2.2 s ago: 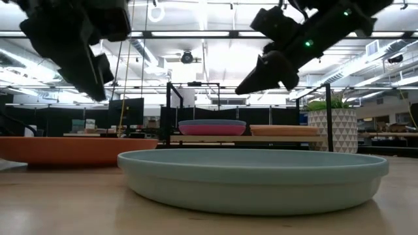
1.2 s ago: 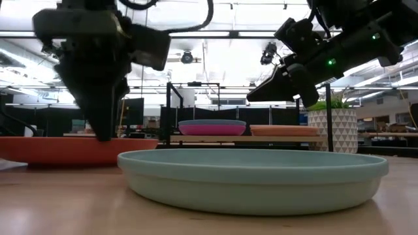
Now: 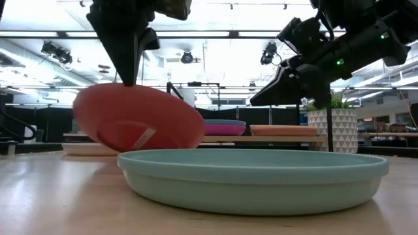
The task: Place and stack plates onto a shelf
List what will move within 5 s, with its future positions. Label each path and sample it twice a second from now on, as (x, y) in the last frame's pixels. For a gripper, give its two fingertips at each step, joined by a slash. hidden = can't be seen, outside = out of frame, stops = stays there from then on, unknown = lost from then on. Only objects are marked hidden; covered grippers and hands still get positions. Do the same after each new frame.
red-orange plate: (138, 120) (163, 120) (191, 119) (188, 130) (190, 141) (188, 145) (190, 147) (204, 130) (228, 114) (256, 104) (239, 106)
robot's left gripper: (129, 86)/(129, 86) (149, 86)/(149, 86) (180, 84)/(180, 84) (185, 83)/(185, 83) (183, 83)/(182, 83) (160, 134)/(158, 136) (168, 123)/(166, 124) (169, 62)/(167, 61) (167, 57)/(164, 57) (152, 91)/(150, 92) (159, 84)/(157, 85)
robot's right gripper: (251, 104)/(251, 103) (250, 98)/(248, 96) (248, 99)/(241, 94) (230, 116)/(226, 110) (230, 117)/(229, 116) (226, 143)/(217, 133) (232, 151)/(226, 145) (235, 148)/(235, 148) (266, 88)/(265, 88) (271, 97)/(271, 97) (247, 100)/(247, 99)

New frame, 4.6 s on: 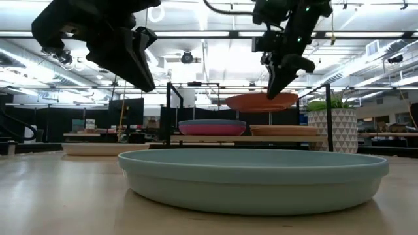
red-orange plate: (262, 102) (234, 106) (223, 112) (218, 117) (212, 123) stops
beige plate: (106, 149) (106, 149) (106, 149) (106, 149) (106, 149) (106, 149) (106, 149) (106, 149) (106, 149) (115, 137) (144, 119)
robot's left gripper: (154, 89)/(151, 90) (160, 84)/(157, 85) (150, 86)/(147, 87) (152, 89)/(149, 89) (152, 88)/(149, 89) (130, 101)/(128, 102) (113, 123)/(112, 124) (122, 137)/(119, 140) (117, 153)/(114, 157) (113, 137)/(113, 137) (134, 87)/(133, 86)
robot's right gripper: (269, 99)/(269, 99) (241, 101)/(241, 101) (221, 113)/(221, 113) (217, 112)/(216, 112) (218, 109)/(217, 108) (230, 102)/(228, 103) (251, 110)/(248, 109) (260, 99)/(257, 99) (263, 98)/(259, 98) (262, 98)/(258, 98) (274, 88)/(270, 88)

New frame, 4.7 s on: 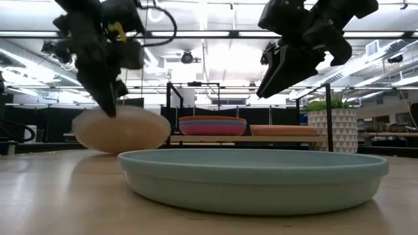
beige plate: (121, 129) (158, 112) (195, 95) (220, 84) (226, 82) (231, 80) (239, 73) (261, 85) (280, 102) (282, 117) (283, 125)
robot's left gripper: (115, 117)/(114, 116) (164, 66)/(163, 64) (190, 68)/(189, 67) (189, 72)/(187, 71) (188, 74)/(186, 74) (190, 74)/(188, 74) (202, 62)/(192, 62) (176, 46)/(164, 47) (157, 84)/(146, 87) (151, 67)/(138, 68) (151, 67)/(138, 68)
robot's right gripper: (263, 97)/(259, 97) (281, 71)/(279, 71) (272, 48)/(267, 44) (261, 57)/(250, 49) (259, 61)/(253, 60) (261, 63)/(260, 63) (262, 63)/(261, 63) (265, 82)/(264, 81) (271, 100)/(271, 100) (271, 115)/(271, 115) (272, 120)/(273, 120)

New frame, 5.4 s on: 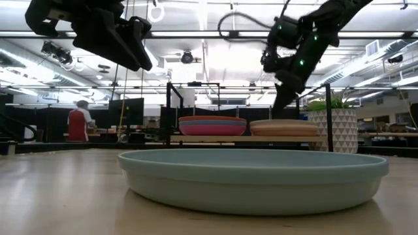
mint green plate: (253, 180) (253, 180) (253, 180) (248, 180) (242, 179) (236, 178) (218, 144) (207, 120) (206, 110) (221, 94) (233, 86)
robot's left gripper: (151, 68)/(139, 68) (154, 68)/(143, 67) (146, 91)/(126, 87) (144, 124)/(106, 126) (149, 137)/(111, 144) (145, 173)/(114, 182) (137, 171)/(133, 173) (169, 101)/(167, 101) (188, 98)/(187, 97) (210, 76)/(209, 75) (218, 57)/(218, 55)
robot's right gripper: (272, 115)/(273, 115) (261, 100)/(260, 102) (255, 86)/(254, 88) (267, 92)/(266, 93) (272, 91)/(271, 93) (272, 91)/(271, 92) (272, 91)/(271, 92) (268, 83)/(266, 83) (266, 82)/(260, 77) (273, 86)/(260, 72) (272, 89)/(267, 83)

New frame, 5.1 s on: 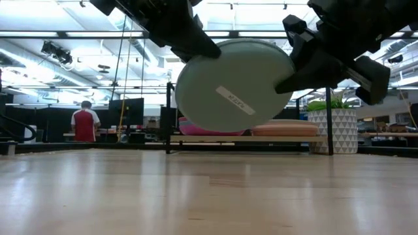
mint green plate: (235, 85) (240, 82) (244, 80) (255, 88) (271, 106) (279, 114) (282, 120) (284, 122) stops
robot's left gripper: (219, 56)/(218, 55) (203, 35)/(196, 26) (184, 42)/(175, 37) (176, 51)/(168, 46) (175, 52)/(167, 46) (175, 51)/(167, 46) (175, 52)/(167, 46) (170, 57)/(162, 52) (169, 58)/(161, 53) (127, 98)/(113, 90) (49, 104)/(36, 84)
robot's right gripper: (273, 90)/(269, 85) (272, 88)/(268, 84) (260, 75)/(258, 71) (267, 91)/(266, 87) (281, 108)/(281, 105) (287, 115)/(286, 108) (271, 99)/(271, 95) (268, 119)/(271, 115) (263, 111)/(266, 107) (250, 108)/(251, 107) (260, 98)/(258, 96)

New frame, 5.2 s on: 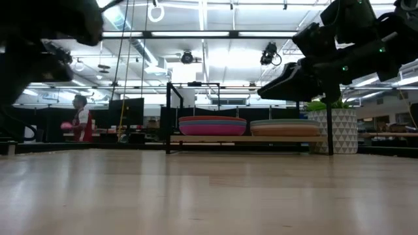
dark green plate: hidden hidden hidden (5, 151) (77, 112) (150, 72) (179, 55) (198, 45) (206, 36) (208, 27) (217, 57)
robot's left gripper: (6, 106)/outside outside outside (5, 142)/(3, 142) (105, 117)/(105, 117) (147, 108)/(147, 108) (156, 102)/(157, 101) (171, 94)/(171, 93) (187, 84)/(187, 83) (195, 86)/(198, 78) (198, 41)/(200, 32)
robot's right gripper: (260, 96)/(257, 93) (258, 95)/(256, 92) (258, 95)/(256, 92) (258, 95)/(256, 92) (263, 92)/(257, 89) (266, 83)/(258, 74) (258, 70)/(246, 48) (253, 61)/(241, 36) (248, 62)/(240, 46) (248, 58)/(243, 48) (247, 77)/(243, 69)

